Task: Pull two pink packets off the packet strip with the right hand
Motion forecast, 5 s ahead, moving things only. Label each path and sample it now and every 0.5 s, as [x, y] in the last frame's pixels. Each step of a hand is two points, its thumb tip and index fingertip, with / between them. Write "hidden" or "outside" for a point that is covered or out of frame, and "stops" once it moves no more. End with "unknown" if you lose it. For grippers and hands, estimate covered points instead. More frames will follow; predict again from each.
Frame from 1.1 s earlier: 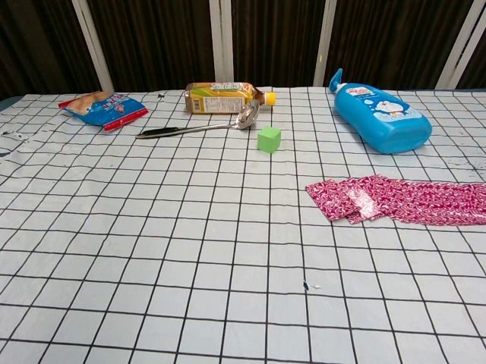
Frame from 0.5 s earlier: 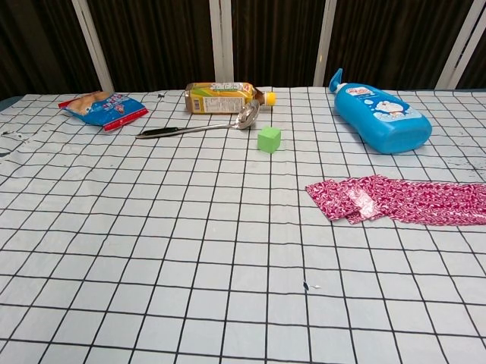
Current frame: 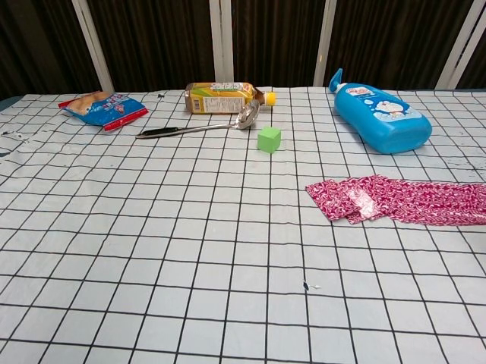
pink patterned packet: [331, 199] [331, 199] [331, 199] [331, 199] [330, 199] [328, 201] [314, 208] [294, 217] [286, 219] stops
right robot hand: outside [473, 173]/[417, 141] [413, 196]/[366, 181] [385, 208]/[343, 198] [375, 212]/[335, 203] [368, 217]/[330, 207] [350, 227]/[313, 216] [325, 240]/[289, 226] [338, 222]/[301, 212] [369, 210]/[332, 202] [381, 207]/[343, 199]

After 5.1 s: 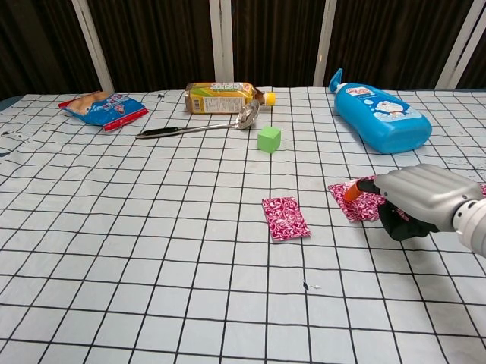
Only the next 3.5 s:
pink patterned packet: [355, 200] [356, 202] [357, 206] [365, 212] [383, 226] [403, 245] [419, 262] [424, 268]
right robot hand: [383, 207]/[345, 199] [381, 213]/[344, 202] [382, 219]/[343, 206] [393, 227]/[350, 213] [415, 243]/[367, 226] [442, 265]/[387, 244] [460, 278]/[401, 257] [465, 276]/[405, 257]

